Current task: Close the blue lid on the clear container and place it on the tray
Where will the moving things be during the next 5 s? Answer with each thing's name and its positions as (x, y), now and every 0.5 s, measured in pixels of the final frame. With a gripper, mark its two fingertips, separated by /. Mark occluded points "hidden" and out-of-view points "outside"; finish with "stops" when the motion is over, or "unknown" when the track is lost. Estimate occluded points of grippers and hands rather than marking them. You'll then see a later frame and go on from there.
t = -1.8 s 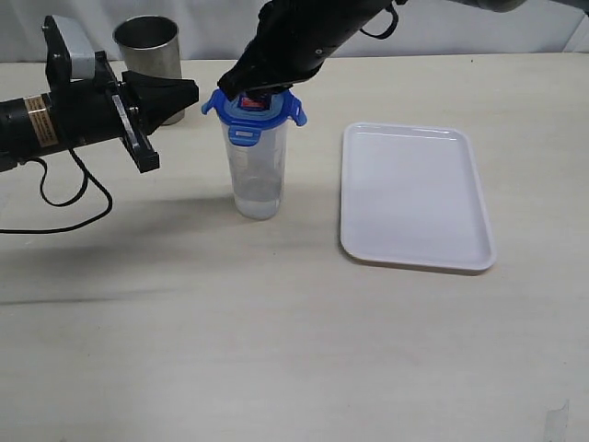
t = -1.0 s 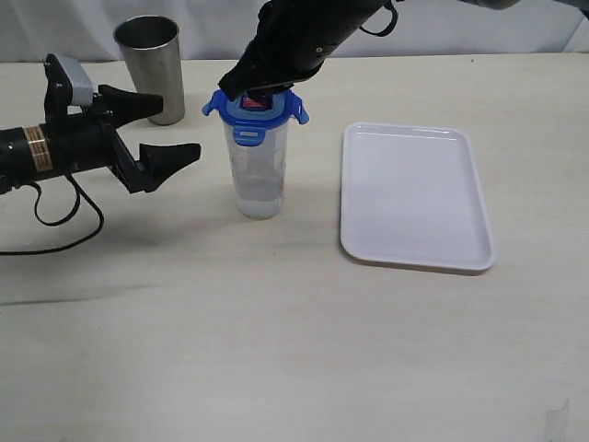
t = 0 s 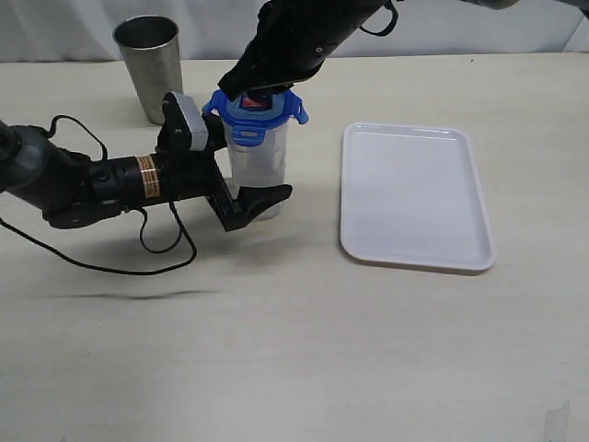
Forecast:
robot's left gripper: (262, 136)/(292, 192) (271, 134)/(301, 191) (266, 127)/(299, 181) (269, 133)/(295, 172) (272, 134)/(296, 175) (272, 136)/(296, 175) (273, 137)/(297, 176) (273, 137)/(297, 176) (272, 138)/(296, 176) (267, 131)/(294, 167) (265, 130)/(291, 166)
robot's right gripper: (246, 100)/(255, 95) (246, 101)/(255, 95) (247, 102)/(255, 96) (247, 103)/(256, 97) (238, 108)/(266, 88) (238, 75)/(265, 46) (240, 124)/(254, 83) (243, 151)/(252, 112) (252, 153)/(256, 114) (255, 148)/(256, 113) (247, 142)/(250, 102)

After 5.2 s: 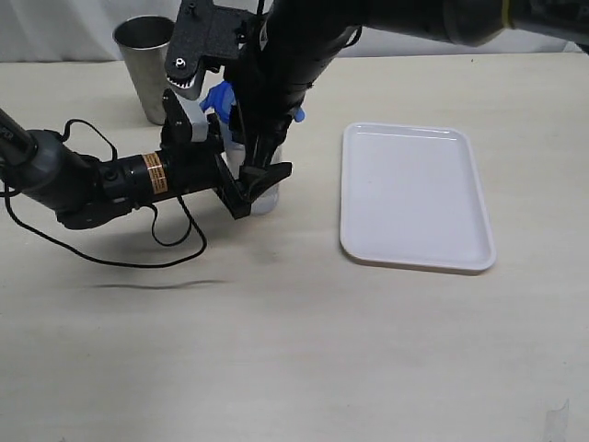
clear plastic container: (254, 153) (255, 153) (256, 153) (253, 151) (248, 150) (243, 148) (233, 150) (235, 160) (234, 163) (233, 162) (233, 157)
blue lid: (252, 103) (253, 102) (255, 101) (250, 100) (243, 99) (237, 98) (234, 134) (237, 160) (237, 164) (235, 161) (233, 144)
robot's left gripper: (268, 132)/(293, 169) (271, 134)/(295, 172) (271, 134)/(295, 172) (269, 133)/(294, 170) (265, 131)/(290, 166) (261, 129)/(287, 164) (255, 132)/(270, 185) (263, 142)/(270, 200) (263, 144)/(271, 202) (264, 146)/(270, 204) (259, 137)/(274, 189)
robot's right gripper: (239, 149)/(246, 107) (210, 125)/(227, 77) (290, 83)/(320, 79) (270, 112)/(302, 111) (245, 117)/(276, 122) (234, 124)/(262, 131) (237, 81)/(266, 53) (237, 147)/(257, 109) (240, 158)/(260, 130) (238, 172)/(253, 149) (240, 119)/(255, 102)

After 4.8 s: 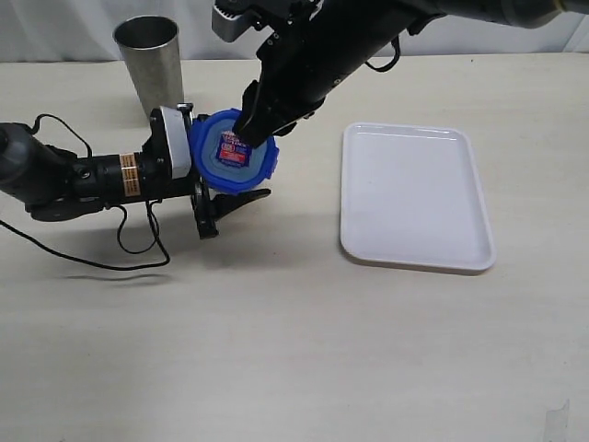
clear plastic container: (233, 157) (234, 157) (235, 158) (237, 161) (237, 161) (237, 154) (237, 145) stops
blue lid: (234, 151) (232, 134) (230, 117) (232, 114) (233, 112) (243, 112) (258, 116) stops
robot's left gripper: (259, 138)/(271, 193) (255, 133)/(273, 180) (257, 142)/(274, 183) (258, 143)/(275, 185) (257, 144)/(275, 182) (251, 139)/(268, 181) (249, 141)/(265, 185) (250, 144)/(264, 191) (246, 140)/(262, 185) stops
robot's right gripper: (235, 138)/(251, 117) (237, 113)/(254, 97) (245, 128)/(261, 115) (228, 105)/(231, 104) (231, 121)/(234, 119) (249, 127)/(252, 125) (276, 136)/(278, 134) (281, 149)/(284, 147) (232, 76)/(273, 69) (220, 76)/(261, 79) (214, 93)/(249, 93)

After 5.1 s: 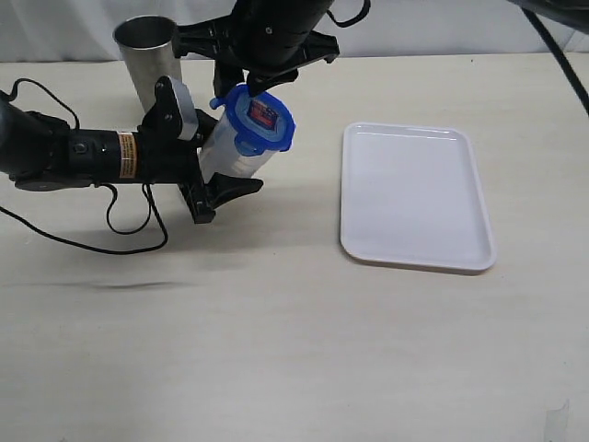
clear plastic container: (238, 144) (240, 146) (243, 148) (244, 149) (245, 150) (247, 151) (250, 153) (253, 155) (256, 158) stops
blue lid: (260, 117) (264, 120) (268, 123) (271, 124) (274, 126) (279, 129) (276, 127) (268, 121) (261, 116) (255, 104) (251, 99)
robot's left gripper: (246, 140)/(261, 185) (247, 141)/(262, 186) (248, 141)/(263, 187) (249, 142)/(263, 188) (249, 142)/(264, 188) (249, 142)/(264, 188) (249, 143)/(265, 187) (252, 134)/(269, 176) (259, 129)/(275, 173) (264, 129)/(279, 170) (263, 125)/(280, 161)
robot's right gripper: (213, 94)/(248, 93) (214, 103)/(249, 98) (224, 108)/(255, 102) (224, 115)/(253, 107) (229, 120)/(257, 111) (229, 121)/(256, 110) (247, 119)/(272, 104) (283, 40)/(291, 35) (345, 124)/(348, 123) (297, 103)/(300, 103) (287, 108)/(291, 108)

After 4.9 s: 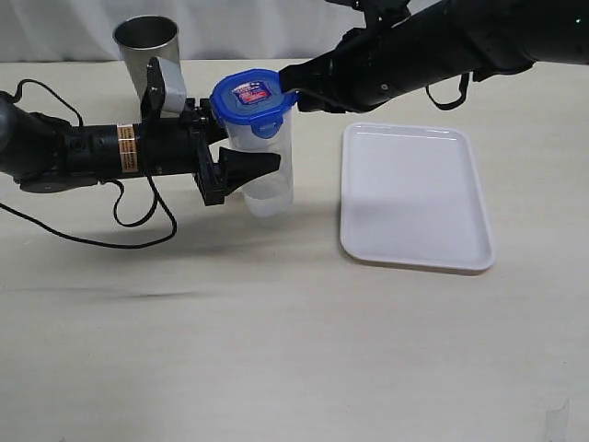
robot's right gripper: (293, 103)/(296, 103) (286, 113)/(290, 113) (293, 58)/(297, 57) outside outside outside outside outside outside outside outside

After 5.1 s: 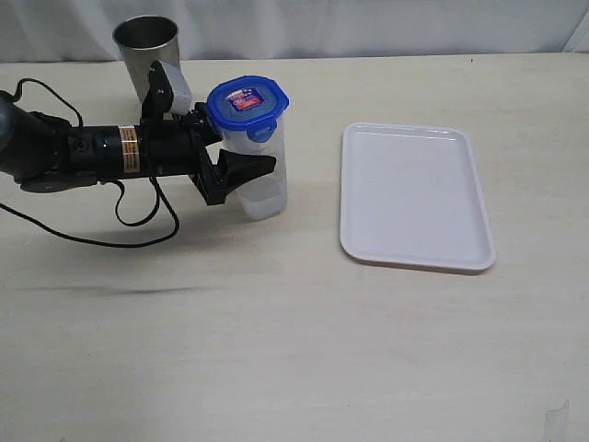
clear plastic container: (256, 157) (256, 157) (256, 157) (256, 157) (256, 157) (256, 157) (256, 157) (298, 133) (357, 118) (339, 133) (303, 94)
blue lid: (248, 103) (248, 103) (248, 103) (248, 103) (248, 103) (248, 103) (248, 103) (288, 82) (379, 99) (371, 142) (348, 133)
robot's left gripper: (254, 130)/(274, 164) (254, 130)/(274, 164) (254, 130)/(274, 164) (254, 130)/(274, 164) (254, 130)/(274, 164) (254, 130)/(274, 164) (254, 130)/(274, 164) (301, 105)/(324, 143) (376, 89)/(386, 145) (351, 109)/(340, 162) (327, 93)/(290, 133)

